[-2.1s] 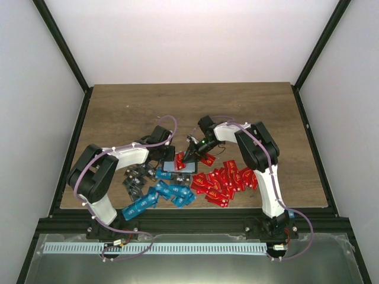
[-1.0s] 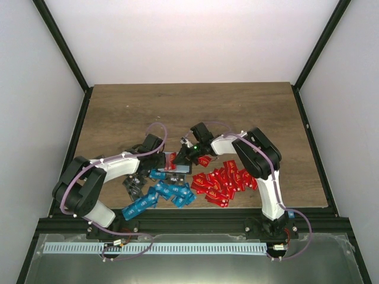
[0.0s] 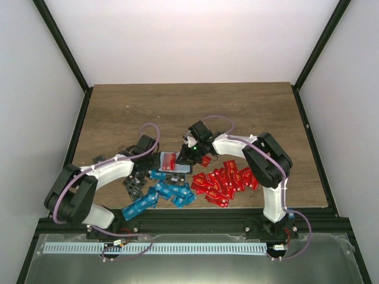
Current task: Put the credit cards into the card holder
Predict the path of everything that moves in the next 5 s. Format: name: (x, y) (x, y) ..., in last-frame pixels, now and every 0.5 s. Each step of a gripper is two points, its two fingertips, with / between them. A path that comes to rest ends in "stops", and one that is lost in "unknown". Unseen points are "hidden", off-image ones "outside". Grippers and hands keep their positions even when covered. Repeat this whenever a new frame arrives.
robot's left gripper: (153, 161)/(156, 161) (152, 161)/(154, 161) (154, 161)/(155, 161) (154, 160)/(155, 160) (149, 156)/(155, 156) (182, 169)/(190, 171) (197, 191)/(205, 194) (203, 195)/(211, 198) (206, 195)/(213, 197) (206, 196)/(210, 196) (206, 197)/(208, 197)
robot's right gripper: (176, 163)/(178, 163) (177, 163)/(177, 163) (174, 162)/(174, 162) (170, 162)/(170, 162) (182, 155)/(184, 155) (210, 184)/(215, 184) (223, 194)/(229, 195) (224, 197)/(228, 198) stops

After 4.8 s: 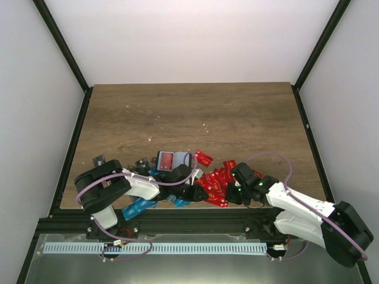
red credit card: (214, 193) (214, 193) (214, 193) (212, 191) (209, 189) (206, 189) (203, 186) (202, 183) (200, 180) (196, 165) (193, 152)
robot's left gripper: (206, 197)/(209, 197) (205, 198)/(207, 197) (210, 194)/(212, 194) (208, 193)/(208, 193) (201, 181)/(201, 181) (198, 184)/(198, 184) (198, 186)/(198, 186) (199, 183)/(199, 183) (188, 161)/(196, 168) (184, 155)/(189, 156) (187, 151)/(188, 152)
robot's right gripper: (225, 198)/(226, 198) (224, 198)/(224, 198) (221, 199)/(221, 199) (221, 199)/(222, 200) (207, 180)/(221, 180) (200, 178)/(207, 173) (201, 185)/(203, 180) (202, 185)/(203, 183) (202, 178)/(202, 178) (197, 157)/(197, 157) (195, 149)/(195, 149)

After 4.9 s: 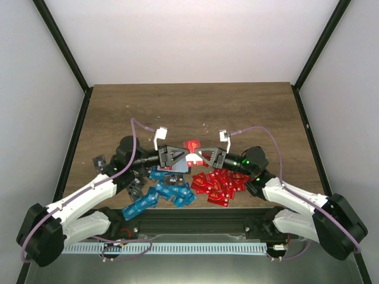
red credit card: (193, 153) (190, 151) (169, 149) (167, 154) (170, 156) (171, 157) (171, 159) (173, 160) (176, 161) (178, 161) (181, 162)
robot's left gripper: (187, 151)/(189, 152) (188, 150)/(188, 150) (167, 148)/(167, 148) (166, 153)/(166, 153) (169, 155)/(169, 155) (170, 156)/(170, 156) (171, 159)/(171, 159) (172, 160)/(173, 160) (174, 161)/(174, 161) (176, 161)/(176, 161) (179, 161)/(179, 161)
robot's right gripper: (195, 150)/(195, 150) (193, 149)/(193, 149) (192, 158)/(195, 159) (189, 164)/(192, 164) (190, 168)/(193, 168) (189, 168)/(192, 169) (189, 168)/(192, 168) (189, 167)/(191, 167) (188, 167)/(191, 167) (189, 167)/(191, 167) (191, 161)/(191, 161)

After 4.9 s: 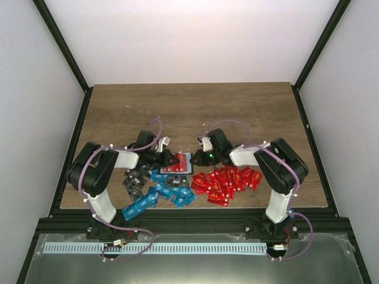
robot's left gripper: (179, 161)/(179, 161) (181, 161)/(182, 161) (183, 161)/(184, 161) (182, 162)/(186, 160) (167, 160)/(181, 158) (159, 165)/(175, 163) (162, 166)/(176, 164) (162, 168)/(176, 167) (162, 167)/(176, 166) (165, 166)/(178, 164) (170, 164)/(181, 162)
robot's right gripper: (191, 161)/(191, 161) (191, 161)/(191, 161) (192, 161)/(192, 161) (194, 157)/(194, 157) (195, 153)/(196, 153) (190, 163)/(190, 163) (182, 163)/(182, 163) (179, 165)/(180, 165) (177, 169)/(177, 169) stops

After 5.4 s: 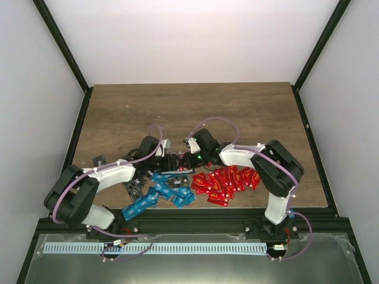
red credit card: (238, 181) (238, 181) (238, 181) hidden hidden hidden hidden hidden hidden hidden (218, 176)
robot's left gripper: (172, 164)/(183, 163) (188, 163)/(199, 164) (196, 168)/(206, 170) (196, 176)/(206, 180) (200, 176)/(209, 180) (199, 177)/(208, 182) (196, 180)/(205, 183) (197, 178)/(206, 182) (198, 179)/(206, 183) (198, 180)/(206, 185) (196, 181)/(204, 186)
robot's right gripper: (179, 165)/(181, 164) (200, 162)/(207, 161) (209, 165)/(224, 166) (212, 186)/(227, 189) (224, 182)/(245, 189) (227, 183)/(247, 188) (226, 182)/(238, 184) (218, 188)/(229, 189) (214, 181)/(236, 186) (215, 178)/(236, 186) (220, 181)/(234, 187)

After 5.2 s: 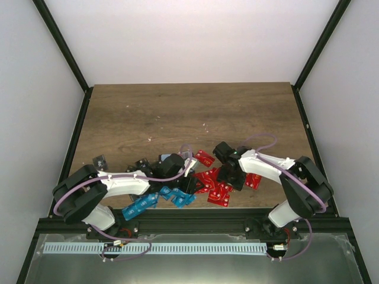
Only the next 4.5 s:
red credit card: (218, 176) (219, 177) (219, 176) (217, 170) (213, 165) (209, 161) (205, 156) (202, 154) (198, 155) (188, 158)
robot's left gripper: (196, 181)/(204, 186) (197, 180)/(204, 185) (195, 169)/(204, 172) (207, 164)/(215, 166) (215, 163)/(218, 163) (212, 156)/(213, 156) (204, 150)/(204, 150) (202, 150)/(202, 150) (193, 152)/(198, 152) (160, 153)/(171, 152)
robot's right gripper: (221, 182)/(234, 187) (223, 185)/(235, 188) (221, 177)/(233, 180) (215, 173)/(227, 175) (212, 171)/(223, 172) (206, 164)/(225, 165) (204, 159)/(211, 159) (203, 160)/(205, 160) (202, 160)/(202, 160) (192, 163)/(192, 163)

